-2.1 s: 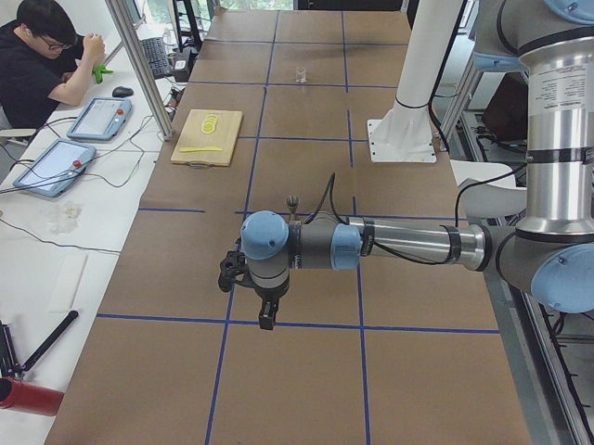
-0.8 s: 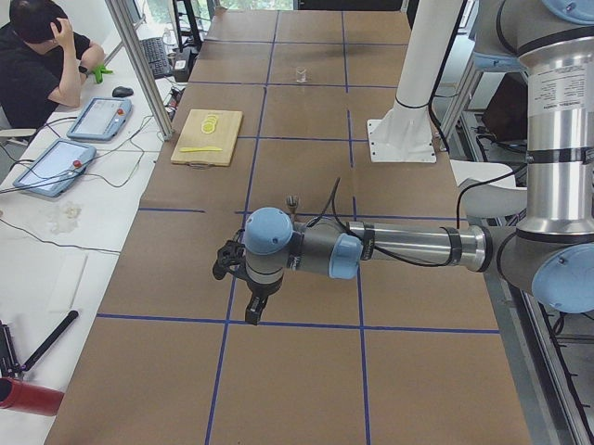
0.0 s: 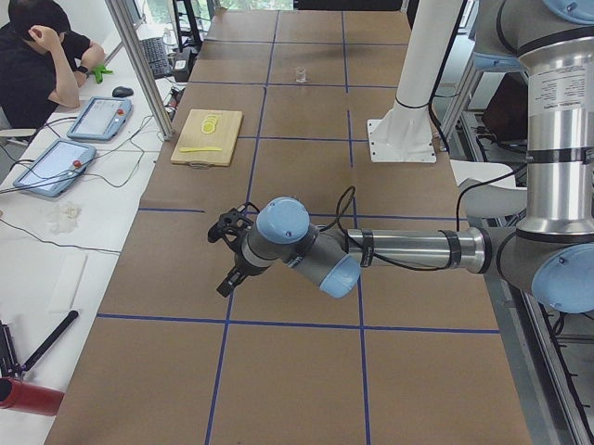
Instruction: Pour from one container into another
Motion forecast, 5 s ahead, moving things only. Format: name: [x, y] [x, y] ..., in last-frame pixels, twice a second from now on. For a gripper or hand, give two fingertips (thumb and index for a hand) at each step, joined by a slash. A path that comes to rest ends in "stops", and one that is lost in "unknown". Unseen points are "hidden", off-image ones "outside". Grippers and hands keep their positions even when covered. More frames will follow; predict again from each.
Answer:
human hand on the left: [31, 33]/[34, 26] [34, 36]/[43, 22] [38, 38]/[52, 18] [41, 37]/[54, 17] [43, 43]/[54, 29] [44, 49]/[54, 43] [47, 49]/[53, 43] stops
robot's left gripper: [226, 290]/[249, 265] [219, 266]/[246, 245] [233, 239]/[255, 219] [252, 230]/[270, 209] [264, 222]/[280, 201] [278, 219]/[289, 197] [284, 210]/[293, 189] [284, 210]/[293, 189] [285, 215]/[293, 195] [287, 219]/[295, 199] [287, 220]/[294, 203]

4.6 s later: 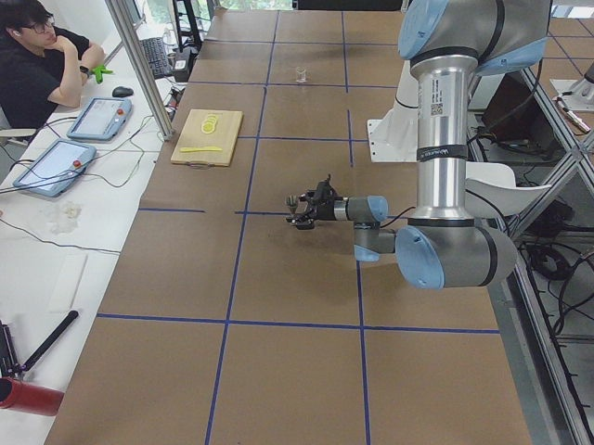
steel jigger: [292, 210] [292, 210] [292, 210] [293, 206] [293, 202] [293, 198] [291, 184] [288, 164] [285, 148] hidden hidden
robot's left gripper: [287, 219]/[295, 200] [287, 220]/[294, 204] [287, 216]/[290, 207] [287, 215]/[290, 207] [288, 214]/[290, 209] [289, 206]/[291, 201] [298, 188]/[301, 185] [294, 174]/[299, 173] [278, 144]/[284, 144] [274, 114]/[279, 114] [280, 107]/[285, 107]

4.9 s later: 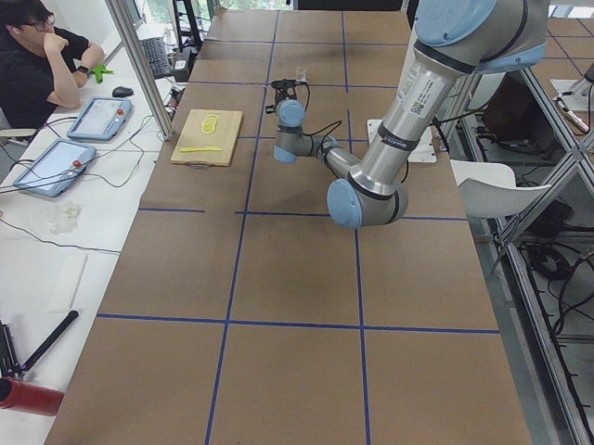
human hand on the left: [46, 41]/[50, 34] [46, 41]/[50, 34] [46, 41]/[50, 34] [47, 42]/[53, 36] [56, 48]/[62, 42] [67, 55]/[74, 52] [78, 63]/[87, 62] [83, 67]/[92, 66] stops
robot's right gripper: [289, 4]/outside [287, 10]/[288, 3] [281, 31]/[285, 25] [288, 43]/[291, 36] [293, 55]/[296, 46] [298, 63]/[300, 53] [297, 70]/[299, 59] [296, 76]/[298, 64] stops

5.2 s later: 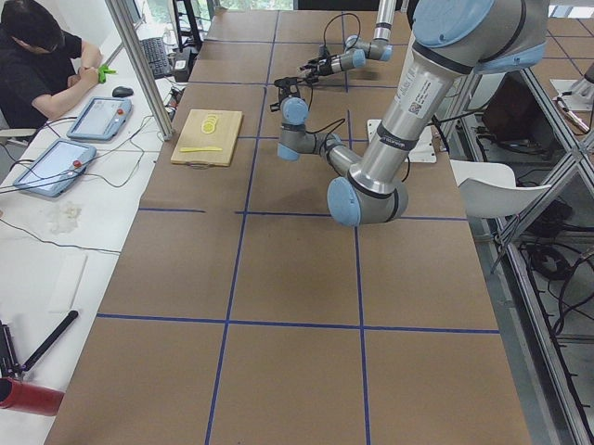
small clear glass cup: [301, 75] [301, 75] [299, 73] [297, 71] [296, 69] [291, 67] [286, 65] [285, 63] [284, 61] [284, 63] [285, 66]
robot's right gripper: [298, 80]/[300, 69] [297, 80]/[298, 71] [297, 79]/[297, 73] [296, 78]/[297, 72] [293, 71]/[293, 66] [286, 67]/[285, 61] [282, 67]/[281, 61] [282, 67]/[280, 60] [282, 65]/[280, 57] [282, 70]/[280, 61] [283, 70]/[281, 59]

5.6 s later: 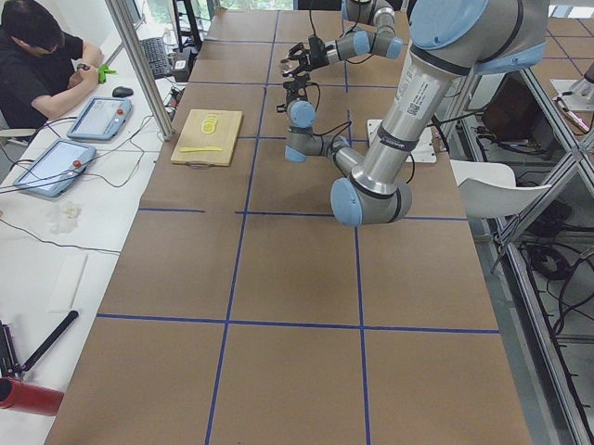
human hand on the left: [82, 69]/[91, 67] [81, 68]/[90, 66] [81, 68]/[90, 66] [80, 68]/[89, 66] [77, 67]/[86, 65] [73, 66]/[81, 63] [69, 65]/[76, 61] stops

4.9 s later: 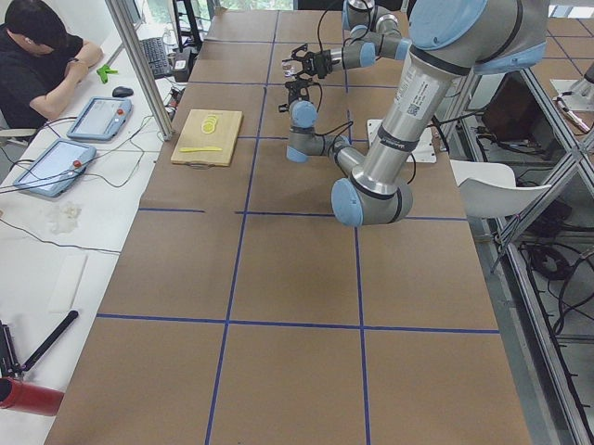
small clear glass cup: [289, 69] [286, 66] [284, 64] [281, 63] stops
robot's left gripper: [292, 106]/[296, 106] [292, 106]/[296, 106] [291, 106]/[296, 105] [291, 105]/[296, 105] [288, 103]/[293, 103] [281, 110]/[287, 109] [278, 134]/[283, 132] [285, 160]/[291, 159] [287, 169]/[292, 166] [288, 175]/[292, 172] [291, 175]/[295, 171]
robot's right gripper: [286, 73]/[283, 60] [285, 71]/[283, 58] [283, 69]/[281, 56] [279, 68]/[278, 55] stops

